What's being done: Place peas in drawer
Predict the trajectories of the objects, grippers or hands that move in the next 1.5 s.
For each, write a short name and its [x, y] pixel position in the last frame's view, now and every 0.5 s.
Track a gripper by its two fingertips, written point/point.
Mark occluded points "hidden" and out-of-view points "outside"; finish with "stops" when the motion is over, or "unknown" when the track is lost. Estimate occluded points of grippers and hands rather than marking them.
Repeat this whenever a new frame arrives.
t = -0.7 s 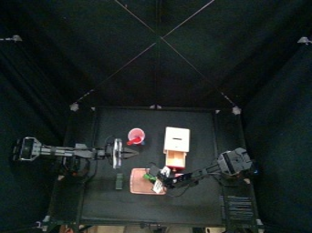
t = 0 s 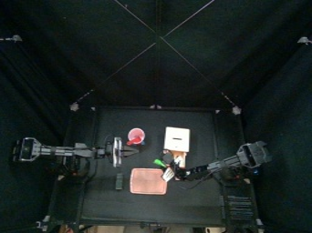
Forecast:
green toy pea pod: [160, 163] [168, 162] [176, 160] [176, 160]
robot's right gripper: [160, 166]/[166, 160] [174, 161]/[179, 155] stops

